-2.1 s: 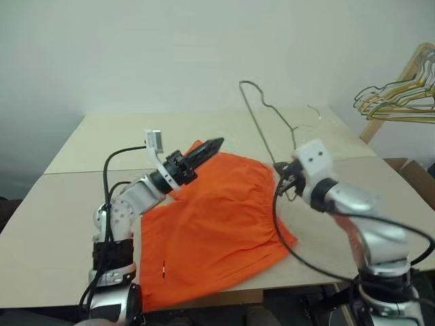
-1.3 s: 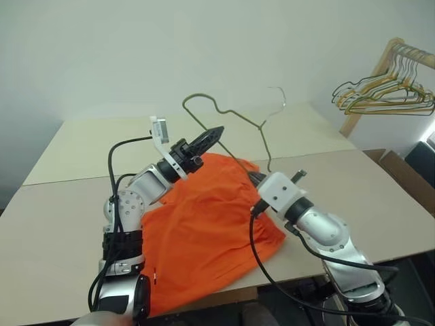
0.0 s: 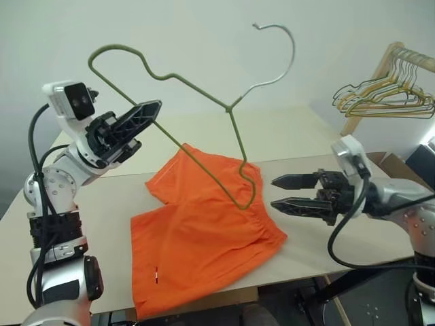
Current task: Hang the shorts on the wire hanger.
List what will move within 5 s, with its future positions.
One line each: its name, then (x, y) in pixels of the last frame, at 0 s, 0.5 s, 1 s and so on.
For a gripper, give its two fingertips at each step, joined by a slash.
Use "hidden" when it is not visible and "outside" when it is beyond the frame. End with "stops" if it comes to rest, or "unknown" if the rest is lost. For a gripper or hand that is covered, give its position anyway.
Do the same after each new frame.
orange shorts: (203, 227) (208, 226) (209, 225) (209, 225) (209, 225) (209, 225) (207, 226) (202, 228) (196, 230) (191, 231) (188, 231)
green wire hanger: (203, 115) (214, 117) (221, 119) (246, 140) (301, 189) (336, 225) (330, 231) (324, 237) (319, 242) (314, 244) (309, 246)
left gripper: (160, 101)/(162, 103) (170, 101)/(172, 104) (180, 107)/(182, 110) (188, 138)/(191, 148) (198, 191)/(203, 214) (197, 198)/(201, 224) (196, 202)/(200, 228) (196, 204)/(199, 229) (196, 205)/(199, 231) (196, 209)/(199, 236) (196, 212)/(199, 239)
right gripper: (271, 182)/(270, 204) (247, 195)/(246, 212) (242, 200)/(240, 209) (261, 212)/(260, 215) (310, 238)/(310, 241) (352, 276)/(352, 279) (349, 285)/(349, 287) (347, 292)/(347, 295) (345, 299)/(345, 302) (346, 305)/(346, 308) (345, 308)/(345, 310)

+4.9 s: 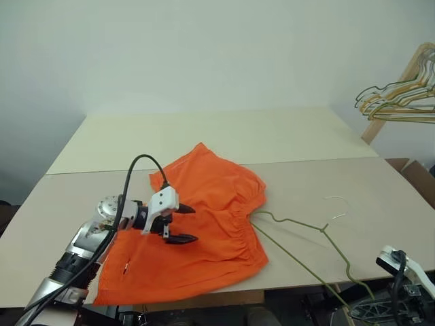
orange shorts: (188, 231) (188, 231) (187, 231) (187, 231) (187, 231) (186, 231) (187, 230) (188, 229) (190, 226) (192, 224) (194, 223)
green wire hanger: (310, 249) (304, 234) (331, 251) (322, 262) (322, 261) (312, 254) (304, 242) (293, 232) (284, 217) (277, 204) (271, 192)
left gripper: (196, 211)/(198, 238) (199, 215)/(202, 242) (198, 219)/(200, 246) (200, 220)/(201, 248) (199, 222)/(201, 250) (200, 223)/(201, 251) (199, 225)/(201, 253) (199, 228)/(202, 256) (198, 230)/(201, 258) stops
right gripper: (348, 312)/(348, 314) (334, 291)/(334, 294) (368, 315)/(368, 318) (368, 325)/(369, 325) (366, 321)/(366, 322) (354, 313)/(354, 315) (345, 299)/(345, 302) (330, 285)/(330, 287) (308, 260)/(308, 263) (292, 243)/(292, 245) (276, 228)/(276, 231)

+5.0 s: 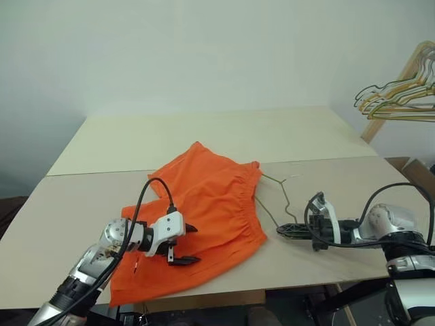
orange shorts: (194, 223) (208, 207) (206, 207) (192, 212) (190, 214) (189, 215) (189, 215) (186, 215) (181, 212) stops
green wire hanger: (271, 192) (276, 177) (264, 162) (242, 160) (234, 163) (228, 164) (228, 164) (227, 157) (219, 147) (220, 139) (220, 139)
left gripper: (198, 231)/(201, 259) (198, 232)/(202, 260) (202, 194)/(207, 221) (201, 99)/(198, 132) (205, 129)/(194, 156) (199, 143)/(192, 160) (196, 151)/(195, 154) (195, 150)/(194, 153) (184, 143)/(183, 146) (183, 136)/(182, 138) (183, 136)/(182, 138)
right gripper: (276, 228)/(276, 231) (275, 213)/(275, 216) (275, 203)/(275, 205) (269, 194)/(268, 197) (266, 193)/(266, 195) (264, 192)/(264, 194) (268, 188)/(265, 192) (268, 175)/(258, 192) (315, 172)/(294, 187) (260, 198)/(245, 209) (242, 203)/(239, 206)

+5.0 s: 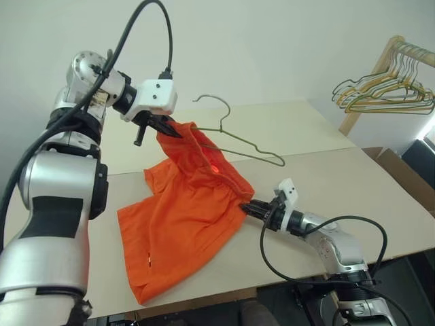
orange shorts: (181, 211) (206, 207) (215, 208) (225, 208) (234, 202) (237, 198) (242, 197) (244, 198) (245, 199) (248, 193) (264, 174)
green wire hanger: (220, 139) (217, 141) (213, 149) (213, 156) (217, 156) (219, 155) (222, 153) (224, 154) (227, 152) (239, 136) (267, 105)
left gripper: (183, 136)/(182, 138) (181, 139)/(180, 141) (175, 143)/(175, 146) (173, 149)/(172, 151) (178, 151)/(177, 153) (184, 153)/(183, 155) (187, 154)/(186, 156) (190, 154)/(190, 156) (193, 150)/(192, 155) (191, 124)/(192, 143) (177, 99)/(185, 124)
right gripper: (242, 203)/(239, 206) (266, 192)/(265, 194) (277, 187)/(277, 190) (286, 180)/(285, 183) (278, 161)/(277, 165) (266, 148)/(265, 153) (266, 141)/(262, 162) (263, 142)/(254, 172) (266, 151)/(259, 161) (270, 148)/(268, 152) (299, 125)/(297, 128)

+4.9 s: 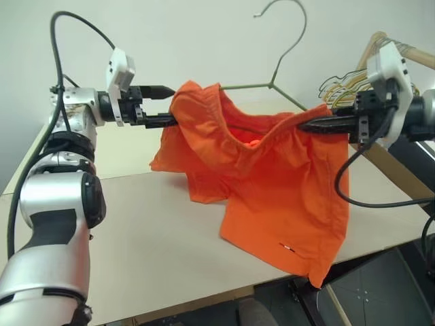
orange shorts: (264, 173) (265, 177) (263, 181) (259, 183) (258, 183) (269, 181) (312, 192) (347, 182) (376, 177) (378, 179) (381, 185)
green wire hanger: (266, 104) (268, 108) (265, 115) (264, 120) (262, 122) (283, 115) (349, 128) (402, 116) hidden hidden hidden
left gripper: (176, 92)/(185, 120) (181, 125)/(184, 142) (178, 139)/(178, 144) (171, 142)/(171, 144) (171, 132)/(172, 145) (150, 106)/(154, 126) (155, 108)/(158, 131) (172, 107)/(174, 129) (184, 110)/(191, 132) (189, 117)/(197, 140) (190, 119)/(198, 142)
right gripper: (298, 124)/(297, 128) (300, 128)/(298, 131) (297, 134)/(296, 137) (296, 138)/(295, 141) (292, 140)/(292, 143) (310, 136)/(309, 139) (364, 153)/(363, 156) (379, 138)/(378, 141) (408, 120)/(407, 122) (409, 119)/(408, 122) outside

